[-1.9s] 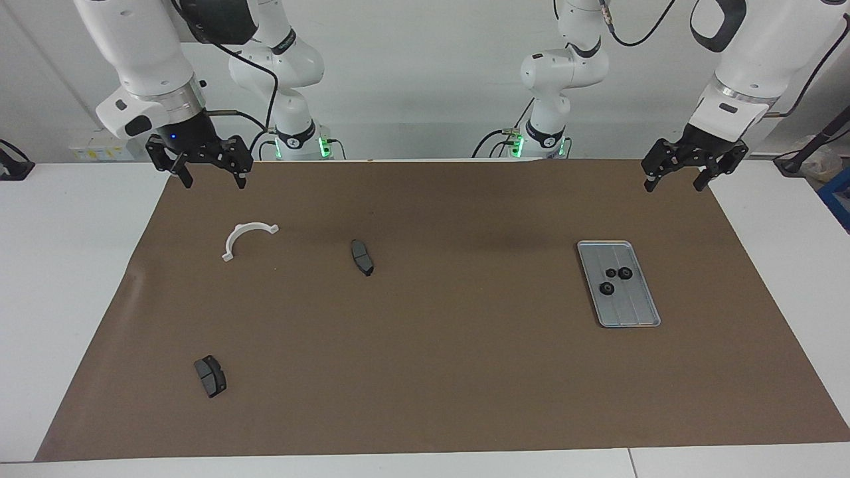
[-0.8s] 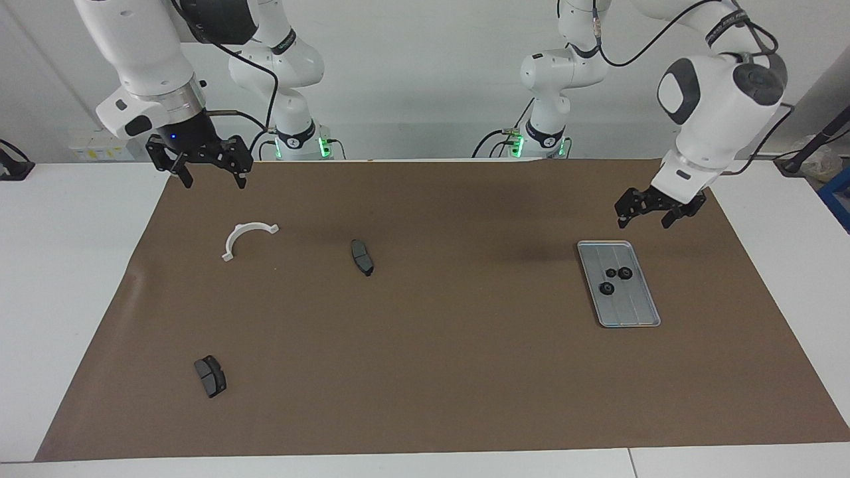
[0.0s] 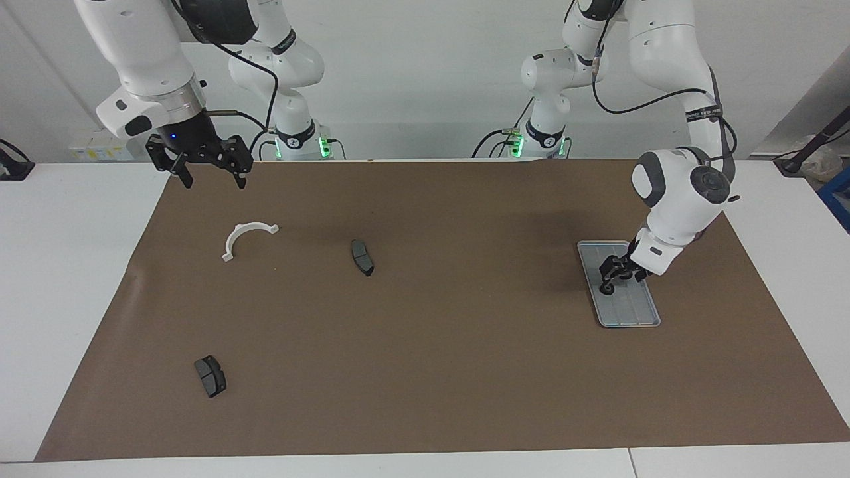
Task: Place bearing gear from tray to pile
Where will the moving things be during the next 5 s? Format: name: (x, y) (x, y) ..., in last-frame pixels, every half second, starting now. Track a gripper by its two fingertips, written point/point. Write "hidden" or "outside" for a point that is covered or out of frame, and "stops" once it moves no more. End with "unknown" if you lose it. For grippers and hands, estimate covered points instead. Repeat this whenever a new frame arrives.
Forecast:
black bearing gear: (607, 288) (607, 288) (606, 288) (605, 288) (600, 290) (590, 296) (538, 289) (463, 278) stops
robot's left gripper: (608, 284)/(637, 281) (604, 288)/(626, 285) (597, 290)/(616, 288) (599, 290)/(615, 288) (600, 290)/(613, 289) (591, 300)/(604, 298) (492, 287)/(505, 284) (453, 275)/(472, 273) (457, 280)/(482, 276) (544, 293)/(566, 287) (599, 283)/(621, 280)
robot's right gripper: (190, 183)/(240, 184) (190, 183)/(240, 184) (190, 183)/(240, 184) (190, 183)/(240, 184) (190, 183)/(240, 184) (190, 183)/(240, 184) (190, 183)/(239, 184) (192, 184)/(241, 184) (201, 195)/(250, 196) (294, 220)/(338, 224) (397, 252)/(434, 261)

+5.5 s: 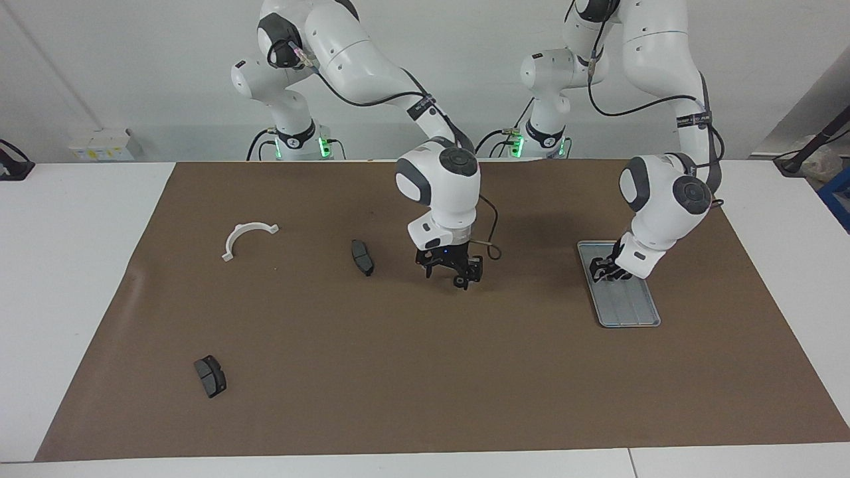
black bearing gear: (460, 281) (460, 281) (460, 281) (460, 281) (430, 285) (394, 290) (338, 289) (290, 286) (265, 285) (252, 285) (252, 285)
small black bearing gear: (611, 272) (611, 272) (610, 272) (609, 273) (586, 278) (559, 283) (494, 272) (469, 271) stops
robot's left gripper: (597, 280)/(617, 277) (606, 278)/(626, 275) (602, 276)/(618, 273) (605, 275)/(613, 274) (609, 279)/(618, 278) (575, 289)/(584, 288) (474, 272)/(484, 270) (450, 269)/(474, 267) (484, 281)/(510, 275) (595, 278)/(621, 271) (614, 273)/(639, 269)
robot's right gripper: (431, 278)/(465, 289) (442, 275)/(477, 284) (446, 277)/(475, 283) (455, 280)/(468, 283) (450, 285)/(463, 287) (397, 290)/(411, 293) (316, 285)/(330, 285) (265, 281)/(279, 281) (243, 279)/(257, 278) (233, 279)/(267, 278) (311, 270)/(347, 273)

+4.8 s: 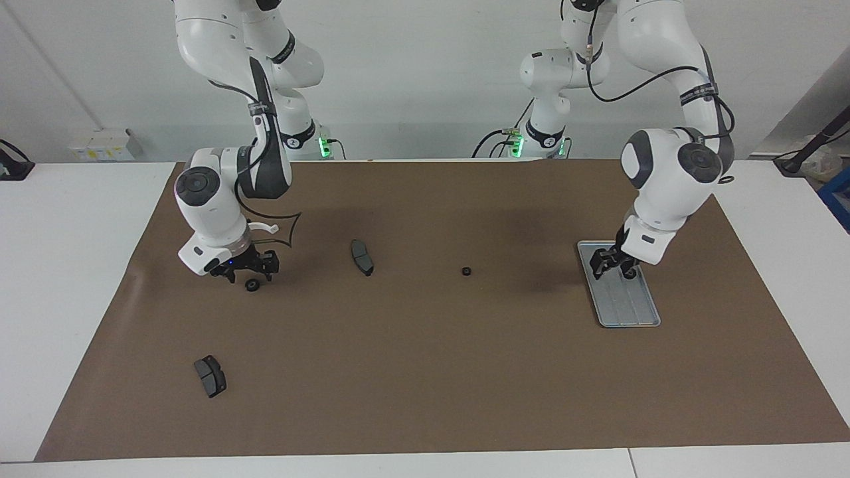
small black bearing gear: (466, 271) (466, 271) (466, 271) (466, 271) (466, 271) (466, 271) (446, 279) (412, 293) (346, 318) (325, 330) (295, 341)
black bearing gear: (628, 272) (628, 272) (628, 272) (628, 273) (626, 276) (625, 282) (579, 281) (513, 275) (456, 261) stops
robot's left gripper: (616, 272)/(641, 268) (614, 273)/(639, 269) (616, 273)/(639, 270) (619, 273)/(636, 271) (623, 276)/(635, 274) (620, 286)/(633, 285) (585, 287)/(598, 285) (505, 277)/(517, 274) (448, 264)/(460, 261) (440, 267)/(470, 261) (534, 269)/(570, 260)
robot's right gripper: (268, 278)/(305, 278) (372, 258)/(407, 264) (429, 266)/(462, 275) (448, 263)/(477, 270) (449, 269)/(474, 274) (455, 273)/(471, 276) (457, 275)/(465, 276) (404, 296)/(413, 297) (336, 324)/(346, 323) (291, 345)/(301, 344) (283, 342)/(312, 340)

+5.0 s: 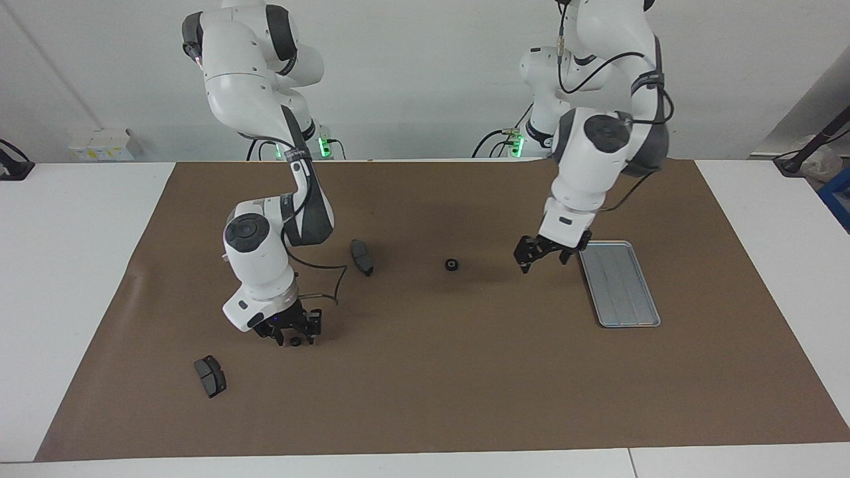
black bearing gear: (452, 264) (452, 264) (452, 264) (452, 264) (452, 264) (452, 264) (450, 265) (432, 268) (372, 268) (330, 271) (303, 274)
robot's left gripper: (522, 272)/(558, 263) (606, 231)/(646, 227) (620, 188)/(664, 185) stops
robot's right gripper: (282, 342)/(309, 341) (349, 317)/(387, 318) (412, 278)/(448, 281) (433, 262)/(469, 264) (433, 263)/(466, 264) (437, 265)/(465, 266) (445, 267)/(458, 267) (417, 272)/(430, 273) (344, 270)/(358, 270) (296, 276)/(310, 275) (286, 274)/(316, 271)

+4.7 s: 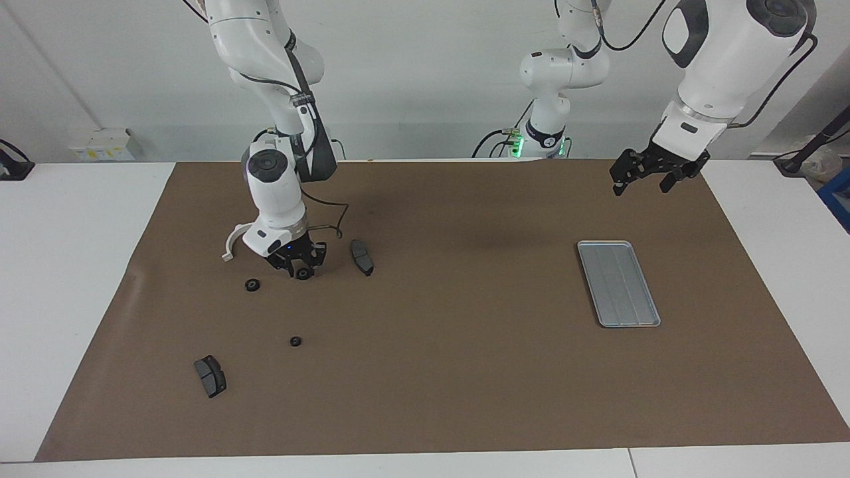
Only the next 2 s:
robot's right gripper: (294, 275)/(310, 273) (275, 269)/(313, 267) (229, 246)/(276, 247) (211, 196)/(262, 198) (217, 181)/(266, 183)

